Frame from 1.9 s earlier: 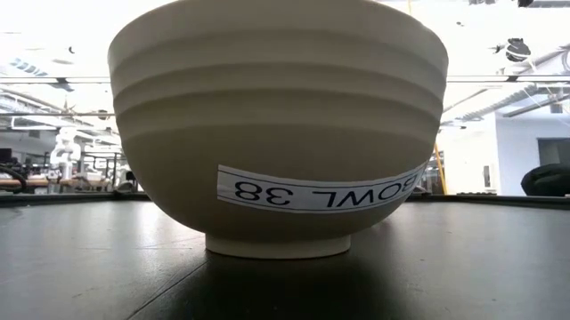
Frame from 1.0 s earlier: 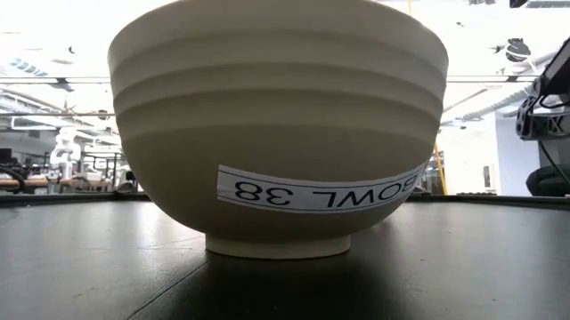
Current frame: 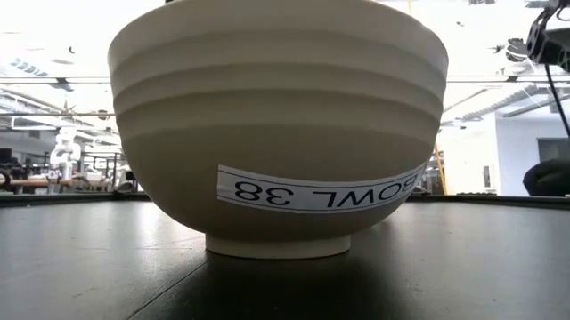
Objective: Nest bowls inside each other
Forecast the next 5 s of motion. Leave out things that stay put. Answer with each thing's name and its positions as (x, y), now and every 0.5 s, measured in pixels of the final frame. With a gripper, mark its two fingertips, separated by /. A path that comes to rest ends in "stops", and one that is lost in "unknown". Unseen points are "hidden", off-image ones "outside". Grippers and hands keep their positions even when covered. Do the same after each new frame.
left gripper: outside outside outside outside outside outside outside outside outside (192, 83)/(232, 79) (195, 121)/(232, 117)
right gripper: outside outside (466, 5)/(471, 9) (470, 12)/(475, 16) (473, 19)/(478, 22) outside outside outside outside outside outside

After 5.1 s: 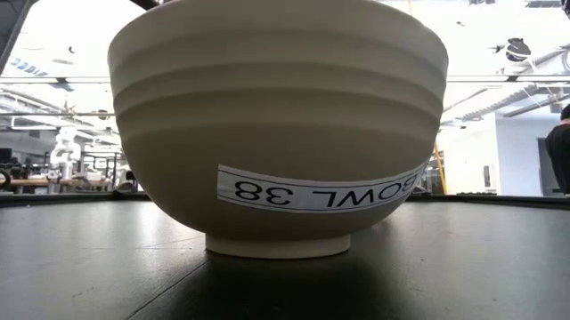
left gripper: (196, 129)/(232, 124) (196, 156)/(227, 151) (203, 163)/(222, 159) (207, 164)/(218, 162) (209, 164)/(217, 162) (213, 156)/(220, 153) (229, 128)/(236, 125) (252, 104)/(259, 102) (268, 99)/(275, 96) (272, 100)/(279, 97) (265, 101)/(288, 95)

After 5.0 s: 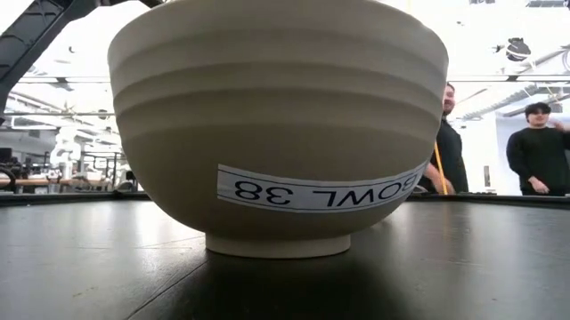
left gripper: (265, 101)/(288, 95) (260, 98)/(292, 91) (250, 67)/(282, 60) (240, 36)/(272, 28) outside outside outside outside outside outside outside
right gripper: outside outside outside outside outside outside outside outside outside (339, 62)/(374, 66) (341, 82)/(377, 86)

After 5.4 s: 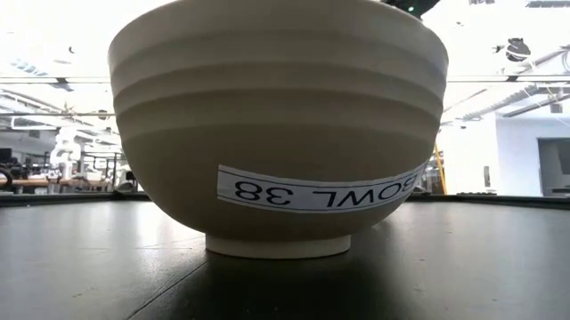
dark teal bowl: hidden hidden hidden hidden hidden hidden hidden hidden (354, 11) (345, 8) (341, 16)
right gripper: (343, 98)/(379, 102) (340, 120)/(372, 124) (339, 139)/(367, 143) (340, 156)/(363, 160) (347, 162)/(358, 165) (349, 154)/(356, 156) (351, 112)/(358, 115) (360, 62)/(367, 65) (381, 24)/(390, 29) (377, 14)/(386, 18) (374, 21)/(383, 25)

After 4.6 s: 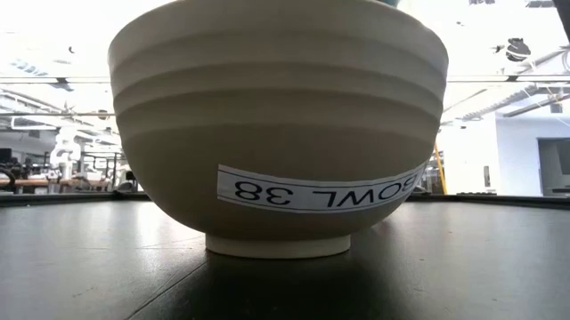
left gripper: outside outside outside outside outside outside (158, 36)/(187, 22) (138, 80)/(175, 58) (145, 76)/(184, 58) (130, 84)/(166, 70) (140, 95)/(186, 79)
right gripper: (376, 13)/(385, 18) (374, 22)/(383, 26) (364, 46)/(378, 51) (357, 52)/(378, 58) (349, 45)/(376, 53) (344, 41)/(376, 51) (356, 48)/(387, 66) (377, 53)/(411, 72) (387, 49)/(421, 65) outside outside

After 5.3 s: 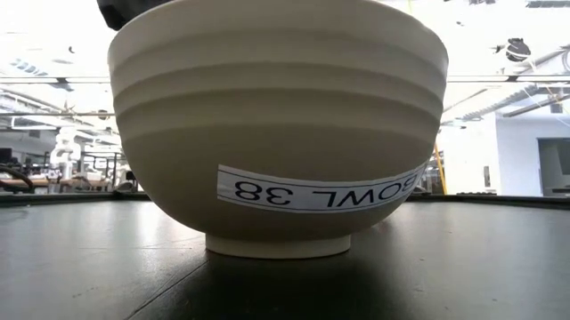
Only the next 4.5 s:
beige ribbed bowl with label: (278, 122) (277, 122) (272, 120) (240, 126) (193, 93) hidden hidden (313, 0) (310, 19) (308, 33)
dark teal bowl: hidden hidden hidden (328, 73) (328, 73) (328, 73) (328, 73) (328, 73) (326, 65) (326, 61)
left gripper: (147, 102)/(200, 84) (157, 110)/(201, 94) (164, 103)/(183, 96) (151, 109)/(164, 103) (97, 68)/(110, 62) outside outside (266, 29)/(274, 16) (263, 37)/(271, 27) (260, 43)/(269, 35)

